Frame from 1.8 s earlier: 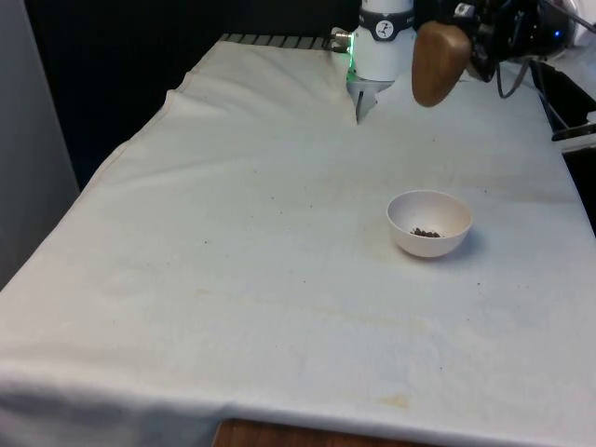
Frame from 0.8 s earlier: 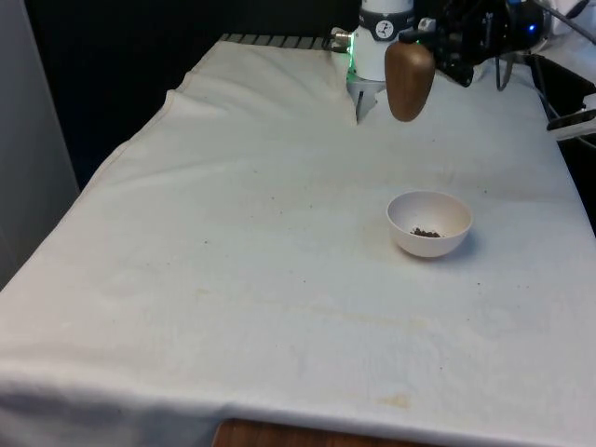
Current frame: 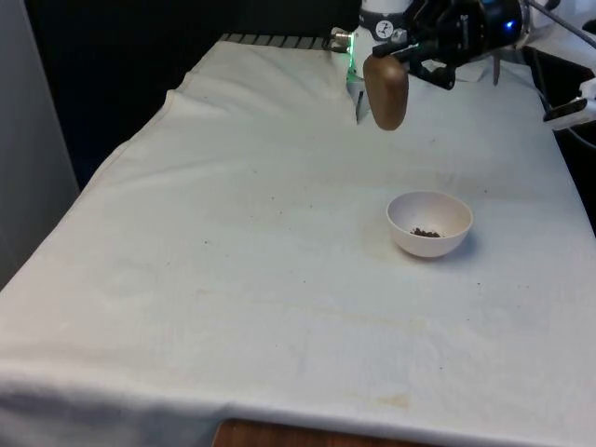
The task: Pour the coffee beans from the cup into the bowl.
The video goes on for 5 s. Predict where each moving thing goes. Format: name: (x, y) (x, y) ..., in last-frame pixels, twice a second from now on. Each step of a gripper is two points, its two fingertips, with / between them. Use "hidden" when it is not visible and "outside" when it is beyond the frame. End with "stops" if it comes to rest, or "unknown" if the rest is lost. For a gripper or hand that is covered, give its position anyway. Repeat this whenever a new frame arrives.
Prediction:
small wooden cup: (386, 90) (374, 99) (361, 109) (345, 113) (328, 116) (315, 120) (321, 125) (323, 131) (316, 136) (306, 140) (307, 151)
black two-finger gripper: (375, 51)/(380, 60) (360, 61)/(365, 69) (346, 74)/(350, 80) (328, 79)/(332, 85) (310, 85)/(314, 91) (295, 90)/(300, 95) (300, 97)/(305, 103) (303, 104)/(309, 110) (296, 109)/(303, 115) (286, 115)/(295, 120) (285, 127)/(296, 132)

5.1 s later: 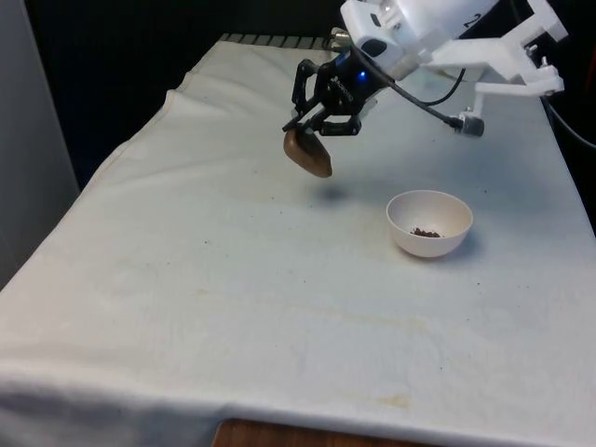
small wooden cup: (307, 153) (309, 161) (301, 168) (292, 175) (284, 181) (282, 184) (280, 189) (275, 195) (270, 200) (267, 203) (264, 205)
black two-finger gripper: (285, 129)/(296, 134) (286, 139)/(297, 143) (277, 147)/(289, 152) (269, 155)/(280, 161) (261, 162)/(273, 169) (258, 166)/(270, 173) (255, 172)/(266, 178) (251, 180)/(260, 186) (245, 185)/(257, 193) (239, 183)/(260, 194) (234, 182)/(264, 196)

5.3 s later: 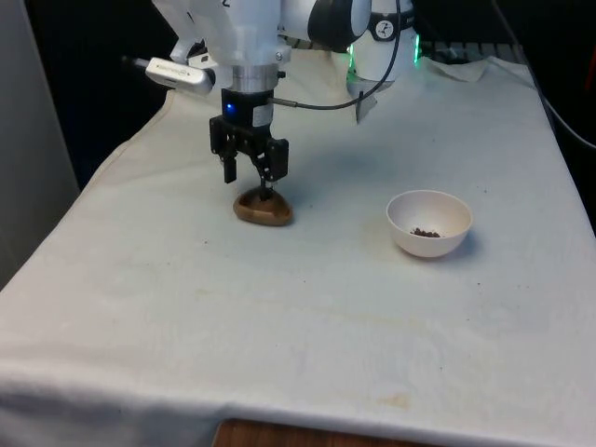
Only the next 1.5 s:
black two-finger gripper: (230, 181)/(265, 197) (224, 162)/(267, 180) (223, 139)/(268, 157) (223, 127)/(270, 144)

